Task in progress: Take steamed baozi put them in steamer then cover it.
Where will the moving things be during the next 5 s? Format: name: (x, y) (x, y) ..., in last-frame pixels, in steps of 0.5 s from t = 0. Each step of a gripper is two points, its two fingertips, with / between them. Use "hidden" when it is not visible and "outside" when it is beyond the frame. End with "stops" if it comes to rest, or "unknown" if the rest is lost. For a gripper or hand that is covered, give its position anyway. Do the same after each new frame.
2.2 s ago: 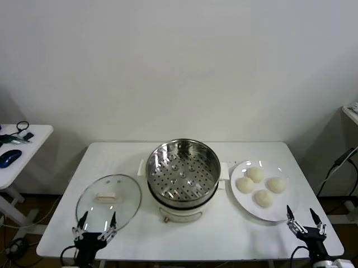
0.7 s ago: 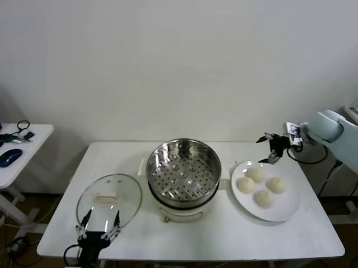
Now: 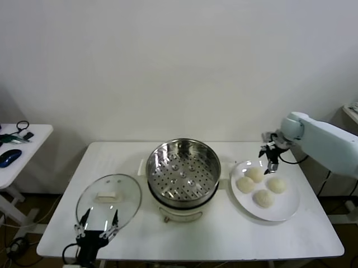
white steamed baozi: (255, 175) (253, 175) (253, 164) (252, 153) (218, 146) (189, 148) (185, 158) stops
robot's right gripper: (260, 161)/(265, 178) (258, 166)/(262, 182) (257, 168)/(260, 181) (251, 142)/(258, 156) (200, 124)/(216, 135) (182, 151)/(199, 155) (179, 158)/(195, 161) (175, 152)/(195, 157) (212, 127)/(227, 143) (252, 156)/(260, 175) (252, 173)/(257, 191)

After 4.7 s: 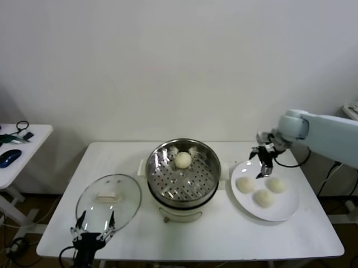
white steamed baozi: (245, 185) (245, 185) (242, 171) (238, 157) (230, 147) (204, 157) (178, 166) (162, 172) stops
robot's right gripper: (253, 165)/(259, 184) (250, 175)/(255, 193) (249, 179)/(251, 193) (249, 166)/(252, 178) (219, 134)/(222, 149) (179, 148)/(181, 163) (168, 163)/(169, 177) (166, 161)/(169, 181) (199, 144)/(204, 165) (261, 162)/(267, 183) (271, 183)/(277, 203)

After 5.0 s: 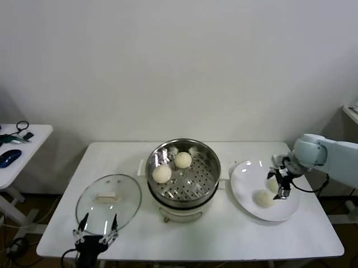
white steamed baozi: (264, 198) (265, 198) (263, 198) (247, 154) (207, 157) (188, 179) (183, 190) stops
robot's right gripper: (271, 183)/(277, 203) (267, 189)/(271, 209) (266, 191)/(269, 207) (244, 145)/(253, 161) (191, 151)/(209, 162) (180, 183)/(199, 188) (176, 190)/(195, 194) (183, 172)/(206, 180) (253, 147)/(268, 165) (281, 161)/(291, 180) (280, 173)/(287, 191)

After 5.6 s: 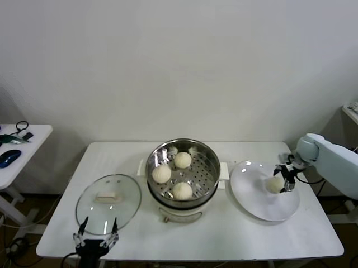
white steamed baozi: (276, 185) (277, 183) (261, 155) (224, 142) (210, 162) (202, 173) stops
robot's left gripper: (89, 215)/(117, 216) (89, 215)/(117, 216) (92, 213)/(119, 214) (92, 211)/(120, 212) (90, 211)/(118, 213) (91, 212)/(118, 213) (91, 211)/(118, 212) (90, 209)/(118, 210) (89, 204)/(116, 205) (84, 196)/(112, 199) (64, 187)/(90, 194)
robot's right gripper: (277, 177)/(283, 194) (279, 178)/(283, 190) (261, 143)/(265, 156) (216, 137)/(221, 152) (204, 158)/(208, 171) (203, 168)/(207, 181) (202, 162)/(208, 181) (198, 131)/(197, 152) (230, 105)/(215, 120) (279, 141)/(258, 146) (286, 185)/(265, 186)

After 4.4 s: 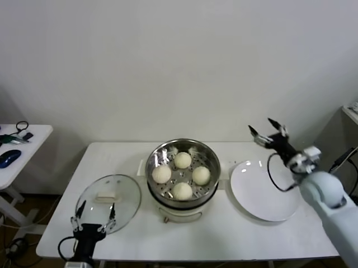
glass lid with white handle: (109, 204) (109, 204) (109, 204) (109, 204) (109, 204) (109, 204) (107, 203) (103, 200) (83, 176) (108, 160) (133, 163)
robot's left gripper: (87, 199)/(115, 201) (66, 187)/(94, 193) (73, 194)/(87, 205) (86, 194)/(95, 205) (94, 187)/(102, 198) (97, 183)/(104, 194) (99, 187)/(102, 191) (97, 185)/(98, 186) (73, 160)/(74, 161) (95, 141)/(96, 142) (143, 143)/(143, 145)
robot's right gripper: (271, 126)/(251, 133) (286, 180)/(265, 181) (286, 198)/(265, 198) (287, 206)/(265, 205) (289, 207)/(268, 206) (292, 207)/(269, 206) (291, 207)/(269, 205) (293, 207)/(271, 204) (297, 207)/(274, 204) (297, 205)/(274, 203) (298, 203)/(275, 200)

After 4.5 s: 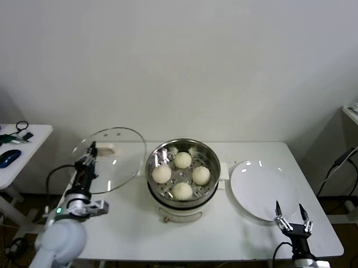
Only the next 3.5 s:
glass lid with white handle: (108, 160) (133, 163) (158, 166) (183, 169) stops
robot's left gripper: (95, 141)/(96, 142) (143, 143)/(143, 145) (173, 143)/(173, 145) (178, 147)/(178, 149) (179, 150)/(179, 151) (177, 151)/(178, 153) (176, 146)/(178, 157) (168, 140)/(180, 156)

